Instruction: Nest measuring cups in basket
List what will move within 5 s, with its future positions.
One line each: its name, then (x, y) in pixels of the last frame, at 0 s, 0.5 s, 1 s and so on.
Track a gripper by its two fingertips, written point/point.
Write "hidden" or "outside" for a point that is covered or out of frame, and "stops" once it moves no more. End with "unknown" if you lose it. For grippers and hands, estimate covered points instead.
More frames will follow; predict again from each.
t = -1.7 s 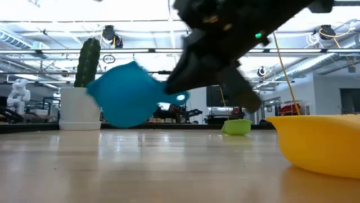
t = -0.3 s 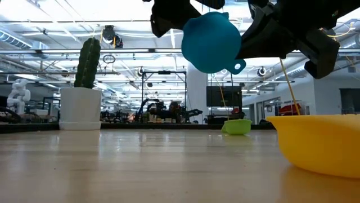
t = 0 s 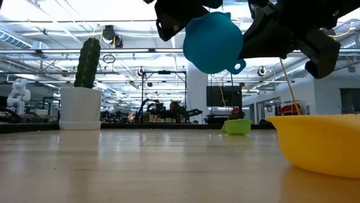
blue measuring cup: (214, 43) (215, 38) (181, 31) (76, 16) hidden hidden hidden hidden hidden hidden hidden
robot's left gripper: (216, 23)/(217, 4) (216, 19)/(216, 17) outside outside outside stops
robot's right gripper: (227, 56)/(227, 56) (228, 56)/(227, 55) (235, 57)/(228, 47) (234, 58)/(227, 48) (225, 56)/(220, 47) (215, 44)/(212, 36) stops

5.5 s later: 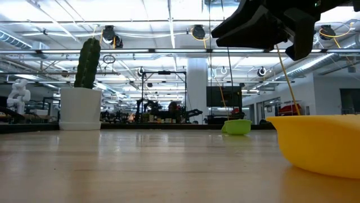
yellow measuring cup: (325, 144) (325, 144) (325, 144) (325, 144) (326, 141) (280, 95) (232, 48) (233, 40) (242, 40) (239, 44) (233, 49)
robot's left gripper: outside outside (52, 33)/(56, 24) (117, 20)/(123, 5) (136, 17)/(142, 4) (151, 28)/(158, 21) (160, 1)/outside (172, 33)/(181, 29) (224, 38)/(228, 32) (212, 14)/(212, 8) (210, 25)/(213, 1)
robot's right gripper: (214, 43)/(211, 36) (240, 32)/(229, 31) outside outside outside/(349, 132) (331, 129)/(326, 128) (234, 51)/(234, 51) (234, 47)/(234, 47) (241, 49)/(241, 49) (232, 49)/(232, 49) (228, 55)/(228, 55)

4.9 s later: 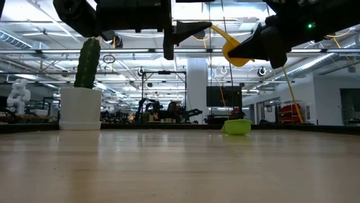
yellow measuring cup: (233, 49) (233, 47) (233, 47) (232, 47) (225, 46) (200, 45) (183, 51) (149, 63) (145, 57) (163, 47) (181, 37)
robot's left gripper: (211, 22)/outside (206, 36)/(211, 17) (207, 26)/(209, 17) (207, 24)/(207, 23) (205, 20)/(205, 20) (178, 10)/(178, 9) outside (137, 7)/(137, 5) (131, 1)/outside outside (128, 21)/outside
robot's right gripper: (228, 55)/(228, 55) (227, 53)/(227, 53) (227, 54)/(227, 54) (227, 54)/(227, 54) (234, 43)/(233, 45) (253, 8)/(247, 21) (215, 21)/(209, 33) outside/(167, 19) (128, 9)/(130, 28) (130, 19)/(130, 20) (176, 13)/(176, 13)

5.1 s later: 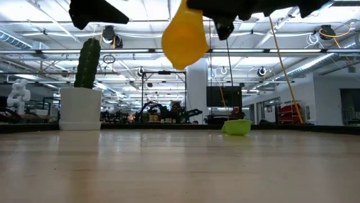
yellow measuring cup: (185, 35) (188, 21) (188, 22) (189, 24) (171, 11) hidden hidden hidden hidden hidden hidden
robot's left gripper: (130, 21)/outside (159, 18)/(169, 7) (171, 30)/(177, 27) (177, 34)/(178, 34) (171, 18)/(171, 18) outside outside outside outside stops
robot's right gripper: (184, 6)/(184, 7) outside outside outside/(191, 0) (206, 6)/(204, 21) (235, 18)/(228, 30) (233, 20)/(226, 29) (227, 3)/(221, 11) (227, 3)/(221, 10) stops

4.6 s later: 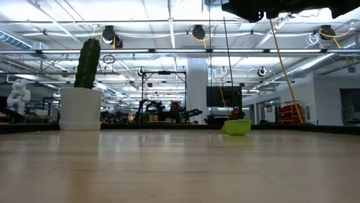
robot's left gripper: outside outside outside outside outside outside outside outside outside outside/(8, 37) (96, 39)/(104, 33)
robot's right gripper: outside/(221, 8) (227, 0)/(221, 11) (227, 1)/(221, 11) outside/(221, 10) outside/(221, 10) outside/(221, 11) (227, 3)/(221, 13) (227, 3)/(221, 14) (227, 2)/(221, 14) (238, 35)/(233, 44) (253, 73)/(250, 76)

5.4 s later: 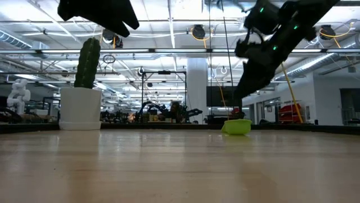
green measuring cup: (237, 127) (236, 126) (235, 126) (233, 126) (227, 101) (221, 77) (215, 42) hidden hidden hidden hidden
robot's left gripper: (129, 36)/(138, 29) (131, 34)/(139, 26) (134, 30)/(143, 21) (136, 28)/(144, 19) (136, 28)/(144, 18) (143, 29)/(152, 21) (160, 1)/outside outside outside outside outside
robot's right gripper: (233, 93)/(237, 96) (229, 113)/(237, 117) (224, 121)/(232, 128) (229, 124)/(235, 131) (236, 131)/(239, 135) (223, 115)/(223, 116) (206, 46)/(206, 47) outside outside outside outside/(217, 5)

